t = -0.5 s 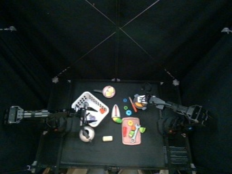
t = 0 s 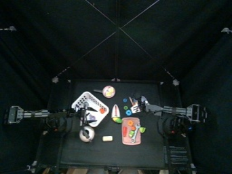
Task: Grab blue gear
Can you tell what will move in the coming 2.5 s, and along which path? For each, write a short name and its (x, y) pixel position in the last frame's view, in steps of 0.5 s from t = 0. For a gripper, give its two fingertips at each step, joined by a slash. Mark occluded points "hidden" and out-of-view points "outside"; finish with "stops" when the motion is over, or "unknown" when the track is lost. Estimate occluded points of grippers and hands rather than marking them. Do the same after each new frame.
white slotted spatula: (138, 107) (133, 112) (130, 112) stops
robot's right gripper: (130, 110)/(136, 107) (126, 114)/(132, 110) (125, 115)/(131, 111) (124, 115)/(130, 111) (125, 115)/(131, 112) (127, 114)/(132, 110)

